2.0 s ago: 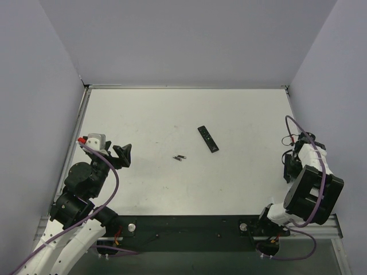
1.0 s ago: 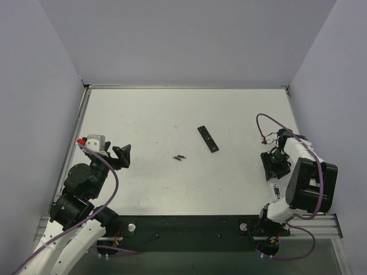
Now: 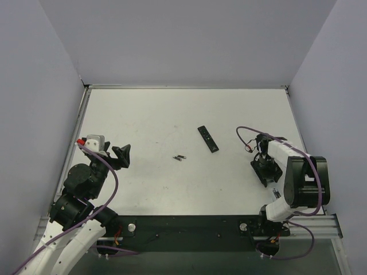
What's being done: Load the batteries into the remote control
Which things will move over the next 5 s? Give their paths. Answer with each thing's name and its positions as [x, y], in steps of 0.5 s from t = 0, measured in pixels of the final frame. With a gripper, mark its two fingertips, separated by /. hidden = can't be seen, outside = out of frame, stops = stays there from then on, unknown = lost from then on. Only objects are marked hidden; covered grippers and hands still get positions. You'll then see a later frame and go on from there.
white remote control: [274, 190] [264, 192] [263, 184] [277, 177] [279, 187] [272, 192] [266, 189] [273, 190] [268, 193] [262, 192] [244, 182]
white battery cover: hidden hidden hidden [262, 201] [262, 201] [259, 203] [256, 205] [256, 205] [256, 205] [255, 204] [241, 196]
robot's right gripper: [267, 185]/[273, 182] [256, 186]/[262, 183] [256, 177]/[262, 175] [278, 167]/[286, 169] [290, 177]/[296, 181] [282, 187]/[287, 192] [260, 183]/[265, 187] [280, 183]/[286, 187] [274, 186]/[280, 188] [268, 186]/[274, 188] [250, 175]/[256, 178]

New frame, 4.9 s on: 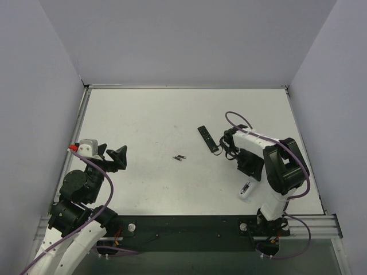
white remote control: [248, 185] [216, 164] [207, 165] [196, 181] [184, 180] stops
white battery cover: [245, 199] [214, 177] [214, 177] [214, 177] [214, 177] [214, 177] [214, 177] [214, 177] [216, 177] [213, 173] [205, 166]
robot's left gripper: [106, 144]/[126, 146] [106, 145]/[126, 146] [111, 144]/[130, 145] [125, 148]/[140, 148] [133, 159]/[146, 155] [126, 155]/[141, 152] [139, 156]/[153, 154] [158, 162]/[171, 163] [165, 162]/[178, 164] [170, 163]/[184, 164] [188, 159]/[200, 162]
robot's right gripper: [253, 178]/[259, 180] [217, 155]/[223, 157] [196, 155]/[203, 153] [185, 177]/[189, 172] [173, 178]/[177, 172] [173, 181]/[181, 167] [211, 167]/[221, 165] [219, 175]/[223, 175] [219, 177]/[221, 177] [220, 175]/[220, 175] [212, 163]/[212, 163]

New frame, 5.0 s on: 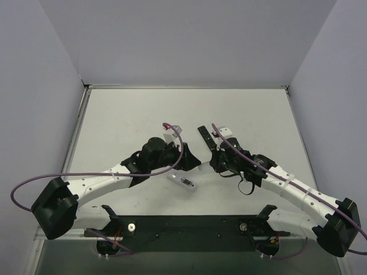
white battery cover: [204, 166] [205, 164] [205, 164] [197, 167] [196, 167] [198, 169] [198, 169] [198, 171] hidden hidden hidden
robot's left gripper: [190, 159]/[201, 162] [199, 163]/[206, 167] [202, 168]/[202, 168] [193, 168]/[193, 168] [194, 168]/[194, 168] [197, 167]/[197, 167] [198, 168]/[198, 168] [193, 158]/[198, 178] [159, 151]/[174, 157] [156, 164]/[169, 163] [158, 168]/[170, 167]
robot's right gripper: [211, 163]/[211, 163] [210, 163]/[210, 163] [208, 162]/[209, 162] [206, 163]/[218, 157] [200, 169]/[207, 165] [201, 171]/[205, 169] [201, 171]/[202, 170] [202, 172]/[202, 172] [202, 184]/[204, 182] [193, 182]/[194, 179] [189, 183]/[190, 180]

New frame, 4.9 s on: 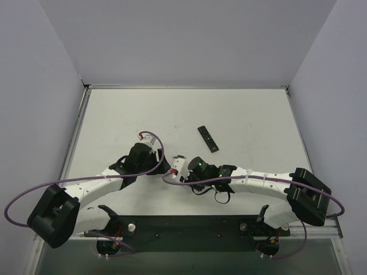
robot's left gripper: [158, 167]/[170, 167] [162, 171]/[170, 171] [164, 170]/[172, 170] [165, 172]/[173, 171] [167, 172]/[174, 171] [167, 173]/[174, 172] [167, 172]/[174, 171] [164, 172]/[172, 171] stops
robot's right gripper: [190, 183]/[191, 181] [188, 181]/[189, 178] [187, 181]/[188, 179] [187, 182]/[188, 180] [187, 183]/[188, 181] [187, 185]/[189, 182] [188, 190]/[192, 183] [192, 179]/[198, 174] [193, 185]/[196, 183] stops

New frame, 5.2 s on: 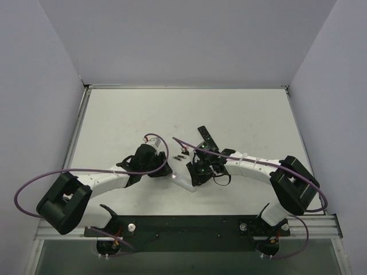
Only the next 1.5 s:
robot's left gripper: [164, 172]/[172, 171] [164, 171]/[172, 171] [150, 160]/[164, 158] [112, 151]/[129, 146]
robot's right gripper: [194, 184]/[195, 184] [193, 185]/[194, 184] [191, 177]/[193, 175] [225, 142]/[236, 140]

